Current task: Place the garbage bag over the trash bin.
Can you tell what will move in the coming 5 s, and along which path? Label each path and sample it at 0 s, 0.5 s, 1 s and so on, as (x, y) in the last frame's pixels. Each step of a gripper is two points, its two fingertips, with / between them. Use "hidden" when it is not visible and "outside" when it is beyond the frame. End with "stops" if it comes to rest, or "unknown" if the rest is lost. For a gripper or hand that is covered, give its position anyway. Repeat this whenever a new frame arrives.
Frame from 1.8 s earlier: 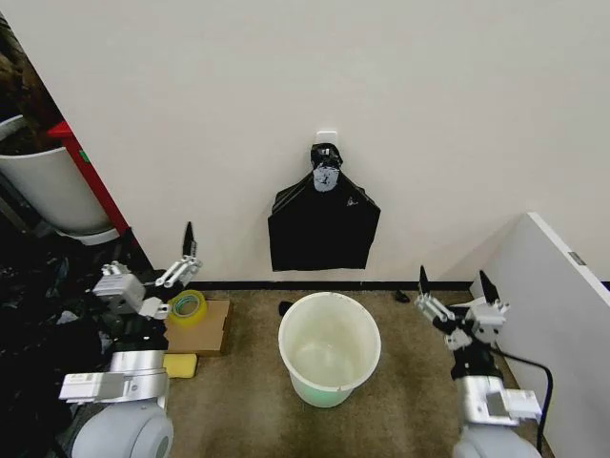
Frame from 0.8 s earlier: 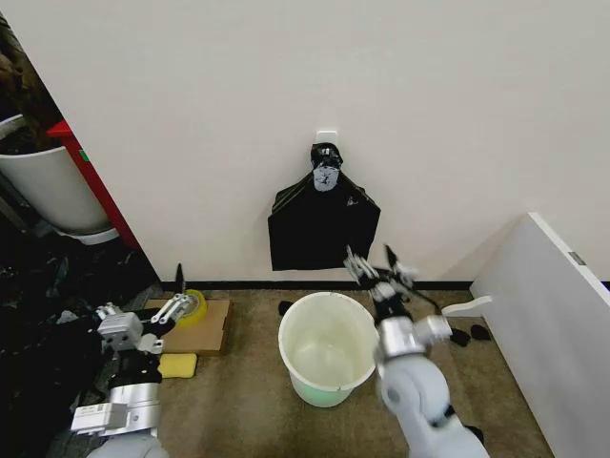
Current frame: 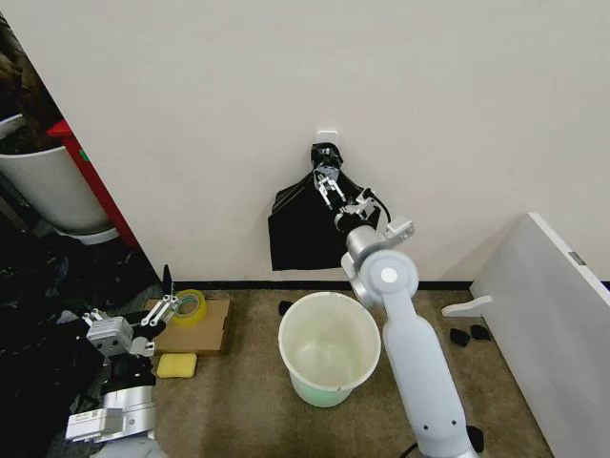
black garbage bag: (323, 219) (324, 219) (323, 219) (320, 221) (316, 223) (317, 228) (321, 228) stops
robot's right gripper: (331, 199)/(317, 172) (332, 182)/(323, 166) (325, 174)/(324, 172) (307, 213)/(307, 213) (301, 277)/(300, 277) (292, 319)/(292, 319) (299, 308)/(293, 315) (341, 298)/(316, 318) (366, 307)/(332, 317) (366, 241)/(334, 263) (357, 242)/(338, 263)

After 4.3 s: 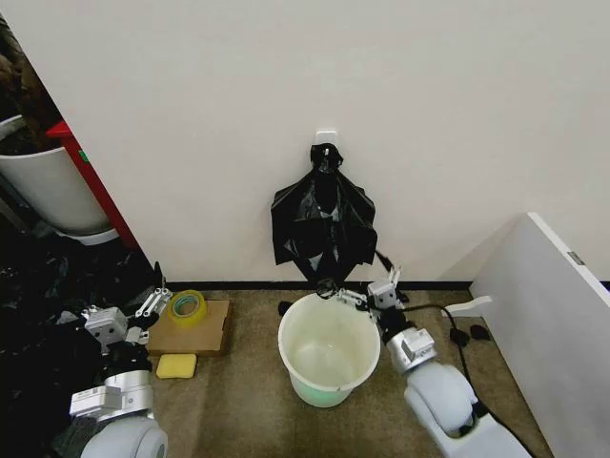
black garbage bag: (324, 230) (324, 230) (325, 229) (326, 230) (319, 228) (317, 227) (319, 227) (314, 226) (300, 232) (296, 245) (308, 260)
robot's left gripper: (103, 279)/(155, 266) (104, 281)/(156, 269) (105, 281)/(156, 268) (125, 262)/(176, 256) (205, 216)/(243, 242) (243, 215)/(268, 246) (263, 225)/(278, 246) (261, 223)/(265, 227) (239, 235)/(240, 235) (238, 214)/(238, 214) (266, 235)/(267, 235)
robot's right gripper: (371, 254)/(334, 271) (359, 240)/(335, 266) (358, 239)/(345, 252) (349, 239)/(349, 239) (317, 236)/(316, 236) (315, 237)/(314, 237) (316, 234)/(316, 234) (322, 236)/(322, 236) (325, 291)/(325, 291) (349, 259)/(349, 259) (368, 255)/(368, 255)

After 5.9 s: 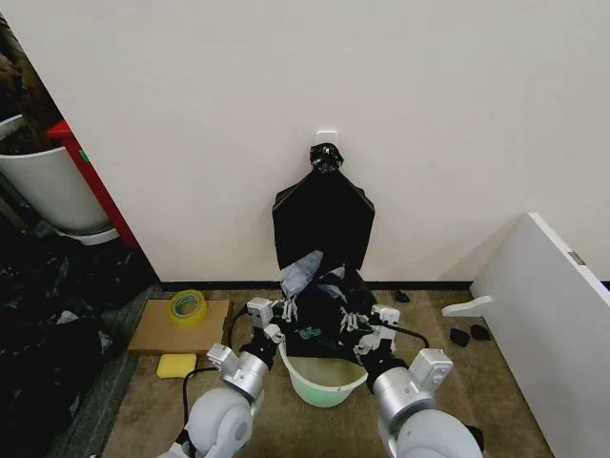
black garbage bag: (324, 304) (325, 312) (332, 331) (333, 334) (329, 345) (326, 350) (323, 356) (323, 363) (325, 363) (327, 359) (331, 354)
robot's left gripper: (300, 283)/(300, 283) (297, 297)/(297, 297) (307, 311)/(307, 311) (310, 324)/(310, 324) (284, 347)/(284, 347) (271, 355)/(272, 356) (275, 361)/(275, 361) (270, 374)/(270, 374) (270, 377)/(271, 377) (270, 379)/(270, 379) (275, 372)/(279, 372)
robot's right gripper: (340, 298)/(340, 298) (338, 297)/(338, 297) (358, 333)/(358, 333) (372, 349)/(371, 349) (374, 367)/(374, 367) (380, 377)/(380, 378) (381, 377)/(381, 377) (386, 394)/(386, 394) (394, 385)/(394, 385) (393, 371)/(393, 371) (394, 356)/(388, 359)

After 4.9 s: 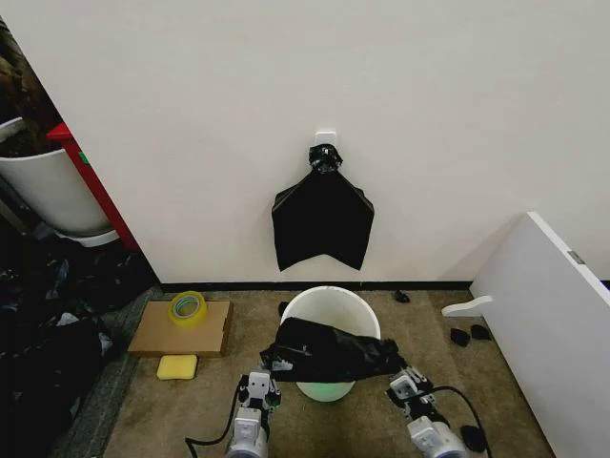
black garbage bag: (331, 353) (330, 359) (329, 364) (330, 367) (333, 367) (331, 365) (328, 362) (314, 361) (309, 363) (308, 365) (305, 367)
robot's left gripper: (276, 371)/(277, 371) (252, 389)/(277, 394) (222, 371)/(264, 382) (226, 382)/(265, 394) (250, 360)/(284, 378) (272, 350)/(298, 379) (257, 332)/(278, 363) (252, 325)/(269, 360) (252, 330)/(265, 367) (255, 333)/(268, 370) (244, 335)/(252, 376)
robot's right gripper: (394, 355)/(391, 357) (410, 382)/(384, 396) (410, 360)/(369, 378) (381, 363)/(338, 379) (379, 362)/(337, 380) (382, 365)/(341, 383) (385, 368)/(344, 385) (385, 369)/(345, 385) (385, 364)/(345, 380) (387, 359)/(350, 373) (391, 356)/(354, 369)

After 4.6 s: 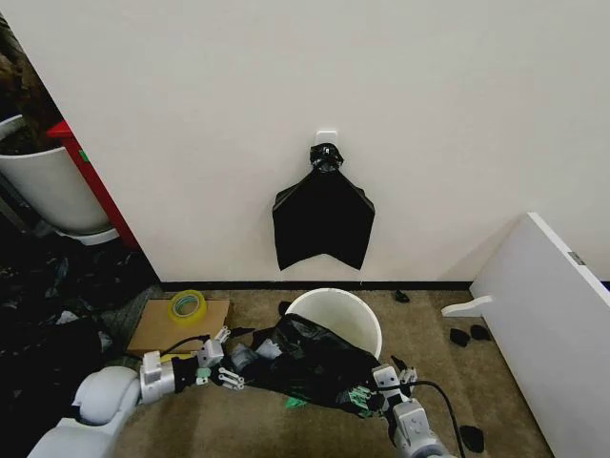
black garbage bag: (308, 365) (304, 367) (303, 366) (304, 363) (306, 359) (307, 359) (308, 358) (305, 357) (302, 349) (305, 340) (306, 341)
robot's left gripper: (250, 333)/(262, 371) (242, 334)/(250, 375) (239, 342)/(240, 384) (234, 317)/(240, 352) (242, 274)/(265, 303) (217, 258)/(257, 271) (210, 260)/(253, 270) (209, 260)/(252, 267) (194, 257)/(238, 259) (189, 258)/(234, 260) (184, 263)/(228, 264)
robot's right gripper: (387, 358)/(351, 372) (392, 355)/(356, 368) (394, 356)/(358, 368) (390, 357)/(354, 370) (376, 376)/(336, 396) (371, 293)/(340, 309) (368, 289)/(346, 305) (360, 303)/(348, 308) (370, 324)/(370, 324) (382, 342)/(382, 342) (395, 331)/(376, 325)

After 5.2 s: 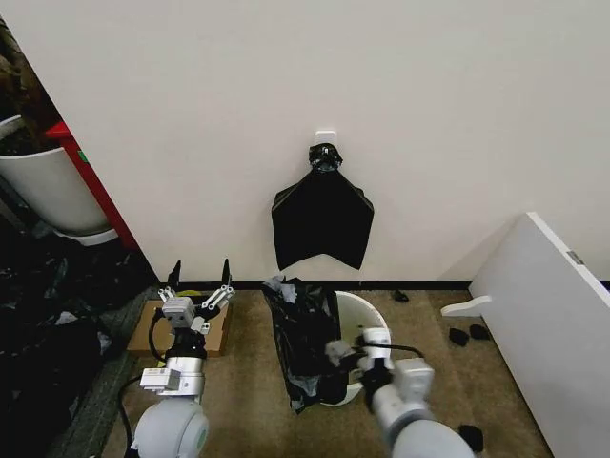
pale green trash bin: (339, 347) (339, 347) (339, 347) (339, 347) (339, 347) (339, 347) (339, 347) (339, 347) (338, 346) (336, 348) (326, 355)
robot's left gripper: (181, 265)/(225, 263) (166, 270)/(211, 266) (177, 277)/(220, 273) (206, 294)/(245, 291) (249, 318)/(280, 314) (262, 326)/(294, 324) (264, 329)/(296, 326) (284, 341)/(317, 339) (288, 342)/(313, 342) (293, 347)/(299, 346) (285, 344)/(286, 344)
robot's right gripper: (356, 328)/(327, 329) (332, 336)/(298, 350) (323, 344)/(307, 350) (321, 338)/(321, 338) (321, 329)/(320, 329) (341, 319)/(341, 319) (352, 327)/(352, 327) (344, 330)/(344, 330) (342, 331)/(342, 331) (344, 331)/(343, 331) (344, 306)/(344, 306)

